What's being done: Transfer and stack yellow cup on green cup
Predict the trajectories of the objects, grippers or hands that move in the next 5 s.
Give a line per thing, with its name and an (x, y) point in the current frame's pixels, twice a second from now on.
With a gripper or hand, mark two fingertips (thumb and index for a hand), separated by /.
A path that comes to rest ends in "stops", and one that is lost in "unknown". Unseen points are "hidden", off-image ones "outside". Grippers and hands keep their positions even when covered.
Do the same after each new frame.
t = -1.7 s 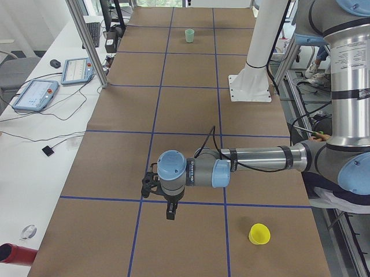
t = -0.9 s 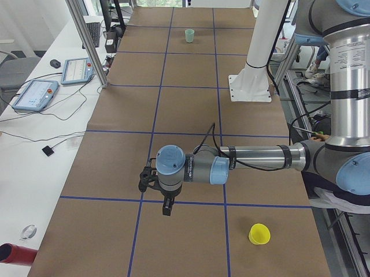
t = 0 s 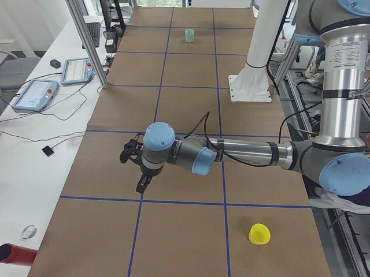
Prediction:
robot's left gripper: (143, 190)/(153, 171) (130, 173)/(142, 155) (117, 150)/(126, 132) (121, 139)/(122, 124) (134, 149)/(125, 137) (156, 164)/(138, 158) (188, 188)/(166, 190) (216, 196)/(197, 205) (232, 200)/(217, 215) (241, 205)/(231, 223) (253, 212)/(245, 231)

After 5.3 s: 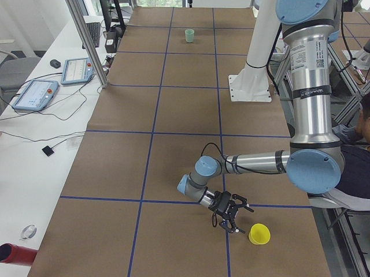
yellow cup: (260, 234) (260, 234) (260, 234) (260, 234) (260, 234) (260, 234) (261, 235) (261, 237) (266, 246) (266, 261) hidden
robot's left gripper: (253, 213)/(245, 232) (252, 216)/(244, 235) (255, 223)/(248, 243) (260, 224)/(255, 245) (263, 226)/(259, 247) (264, 226)/(261, 247) (265, 229)/(262, 245) (267, 231)/(263, 247) (274, 242)/(269, 258) (277, 264)/outside outside

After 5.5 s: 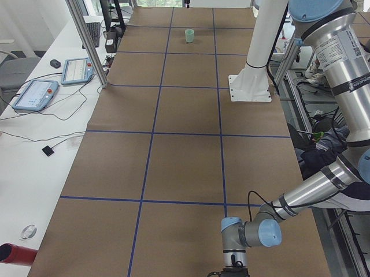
yellow cup: hidden hidden (139, 267) (134, 219) (126, 154) (136, 110) (152, 75) (166, 71) (177, 68) (178, 67) (179, 65)
robot's left gripper: outside outside outside (115, 241)/(116, 223) (113, 166)/(124, 153) (134, 111)/(148, 105) (147, 88)/(160, 84) (162, 77)/(174, 75) (172, 69)/(183, 69) stops
robot's right gripper: (188, 11)/(186, 6) (188, 10)/(185, 6) (187, 10)/(185, 6) (186, 10)/(183, 6) (183, 9)/(179, 5) (177, 7)/(172, 3) (171, 8)/(168, 7) (169, 21)/(166, 21) (172, 34)/(170, 34) (179, 47)/(178, 46) (177, 57)/(178, 54)

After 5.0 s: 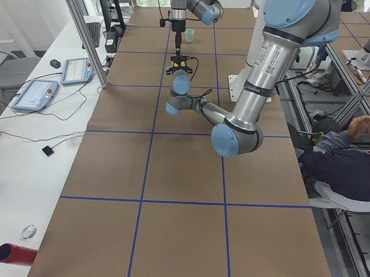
yellow cup: (179, 65) (180, 66) (181, 66) (181, 66) (181, 66) (182, 66) (182, 66) (182, 66) (180, 65) (178, 62) (173, 53)
person's right hand: (368, 121)/(368, 116) (368, 120)/(369, 115) (368, 121)/(369, 117) (368, 121)/(369, 117) (368, 120)/(369, 116) (360, 123)/(360, 120) (340, 130)/(341, 131) (321, 137)/(322, 141) stops
robot's right gripper: (177, 57)/(178, 53) (175, 60)/(176, 56) (175, 63)/(176, 59) (176, 65)/(177, 61) (178, 65)/(178, 63) (178, 65)/(178, 64) (179, 66)/(179, 64) (180, 65)/(180, 65) (179, 65)/(179, 65) (177, 62)/(177, 61) (171, 49)/(171, 49)

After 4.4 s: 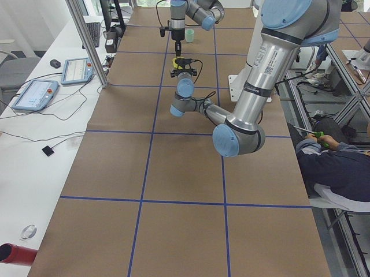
yellow cup: (179, 63) (174, 54) (169, 45) (166, 39) (166, 37) (166, 34) (166, 29) (166, 22) (165, 16) (172, 16) (181, 18)
robot's left gripper: (176, 69)/(190, 69) (174, 69)/(189, 68) (170, 70)/(184, 68) (167, 75)/(181, 73) (167, 79)/(181, 76) (157, 83)/(172, 80) (142, 107)/(157, 101) (128, 136)/(142, 125) (118, 168)/(133, 155) (127, 203)/(140, 185) (143, 219)/(152, 198)
robot's right gripper: (178, 63)/(178, 63) (172, 51)/(172, 51) (167, 42)/(168, 41) (167, 36)/(168, 36) (169, 34)/(169, 34) (167, 32)/(168, 32) (164, 27)/(164, 26) (163, 21)/(163, 21) (164, 14)/(164, 14) (170, 11)/(170, 11) (181, 16)/(181, 16)

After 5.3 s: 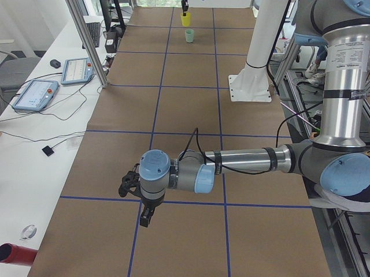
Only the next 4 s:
yellow cup: (186, 20) (187, 22) (187, 24) (188, 26) (189, 27) (189, 27) (190, 29) (190, 32) (190, 33)
robot's left gripper: (147, 222)/(156, 200) (155, 221)/(164, 200) stops
robot's right gripper: (184, 18)/(184, 18) (185, 21)/(184, 21) (185, 22)/(185, 22) (187, 25)/(187, 25) (187, 26)/(187, 26) (188, 26)/(188, 25) (189, 27)/(189, 26) (189, 27)/(187, 23) (185, 18)/(183, 13)

